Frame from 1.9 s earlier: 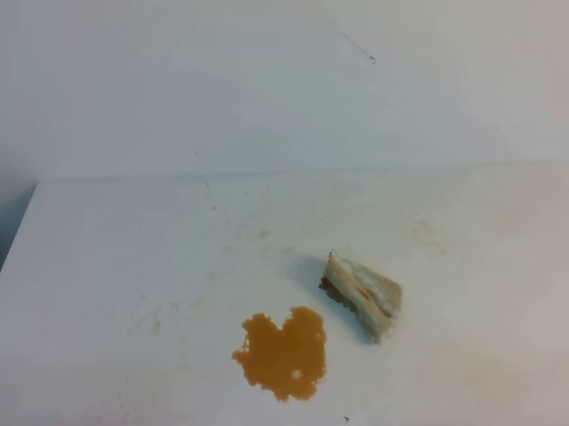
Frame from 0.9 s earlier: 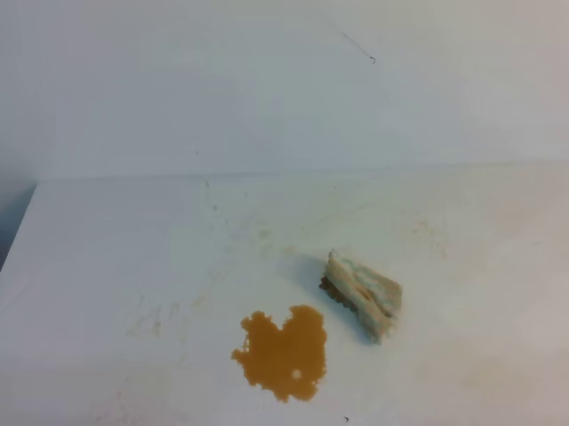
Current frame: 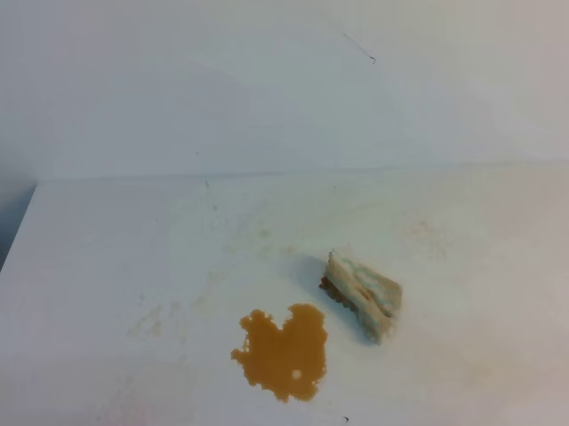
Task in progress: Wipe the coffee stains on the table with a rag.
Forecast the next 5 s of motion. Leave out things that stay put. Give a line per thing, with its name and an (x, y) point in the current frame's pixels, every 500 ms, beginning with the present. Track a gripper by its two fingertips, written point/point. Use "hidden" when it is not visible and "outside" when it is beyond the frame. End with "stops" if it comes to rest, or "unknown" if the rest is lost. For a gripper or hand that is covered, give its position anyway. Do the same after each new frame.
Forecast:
stained folded rag: (362, 295) (362, 295) (362, 295) (362, 295) (362, 295) (362, 295) (351, 294) (269, 317) (257, 338) (254, 334) (253, 291)
robot's right gripper: outside outside outside outside (419, 242)/(450, 207) (359, 302)/(385, 266) (356, 308)/(365, 295) (286, 342)/(289, 338) (258, 393)/(261, 389) (262, 343)/(265, 340) (262, 305)/(266, 303)

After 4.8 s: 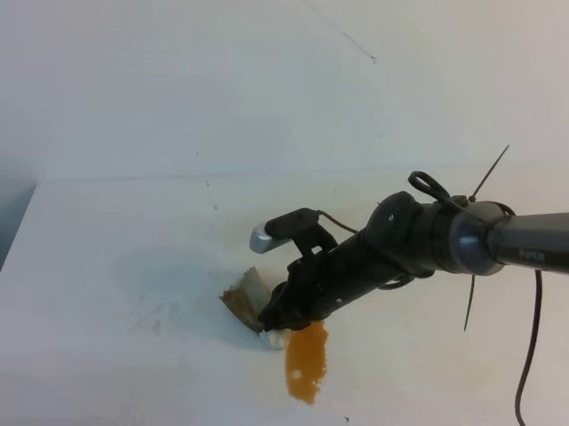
stained folded rag: (260, 309) (244, 264) (273, 277) (303, 290) (323, 307) (308, 340) (292, 369) (285, 380) (291, 317) (293, 296) (293, 295)
robot's right gripper: (266, 320)/(270, 318) (248, 282)/(252, 281) (279, 275)/(283, 274) (331, 273)/(334, 270) (331, 324)/(332, 319) (316, 355)/(317, 349) (301, 367)/(302, 362) (312, 389)/(313, 384) (314, 319)/(316, 314) (301, 286)/(314, 260) (332, 219)/(334, 215)

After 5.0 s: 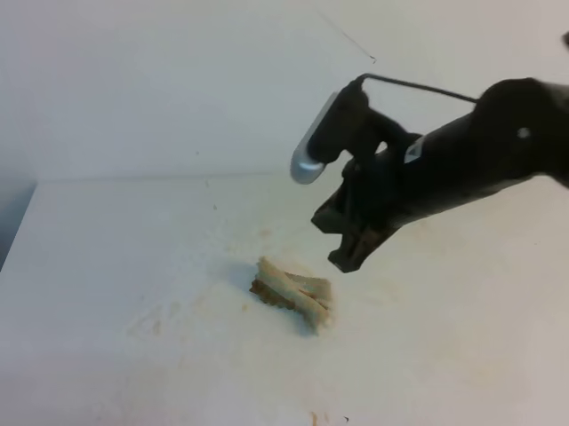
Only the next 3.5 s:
robot's right gripper: (332, 219)/(334, 215) (425, 191)/(426, 190) (453, 214)/(454, 213) outside outside outside outside outside

